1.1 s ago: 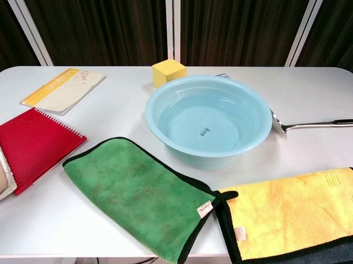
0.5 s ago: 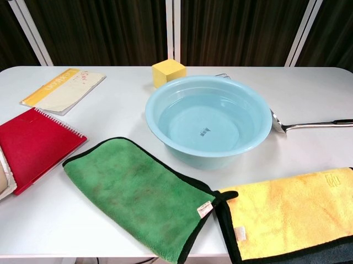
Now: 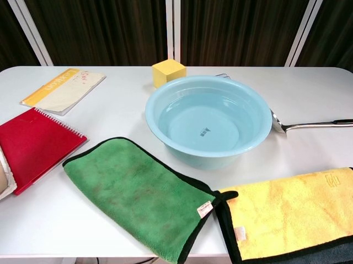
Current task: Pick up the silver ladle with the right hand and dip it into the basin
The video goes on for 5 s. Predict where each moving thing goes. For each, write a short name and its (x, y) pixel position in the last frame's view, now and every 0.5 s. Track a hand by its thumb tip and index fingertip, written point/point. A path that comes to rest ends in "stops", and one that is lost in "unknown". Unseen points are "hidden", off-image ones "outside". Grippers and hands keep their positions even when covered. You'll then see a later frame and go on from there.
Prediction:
silver ladle: (312, 124) (312, 124) (312, 124) (312, 124) (312, 124) (312, 125) (312, 126) (311, 122) (309, 116) (309, 114) (309, 113)
right robot hand: outside (336, 125)/(321, 99) (330, 126)/(317, 105) (320, 128)/(312, 115) (318, 132)/(312, 120) (319, 130)/(316, 124) (318, 130)/(317, 125) (317, 126)/(316, 121) (316, 119)/(315, 115) (317, 117)/(316, 112) (318, 116)/(318, 111)

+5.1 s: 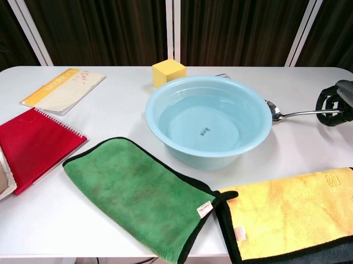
silver ladle: (309, 112) (308, 109) (306, 95) (300, 71) (281, 70) (253, 87) (239, 91) (229, 100) (224, 108) (233, 103) (236, 86)
right robot hand: (319, 116)/(319, 111) (319, 114)/(319, 109) (319, 102)/(319, 97) (314, 79)/(313, 74) (299, 73)/(296, 66) (270, 84)/(267, 77) (255, 87)/(252, 80) (247, 90)/(243, 84) (243, 94)/(239, 88) (252, 92)/(249, 86) (257, 75)/(254, 69)

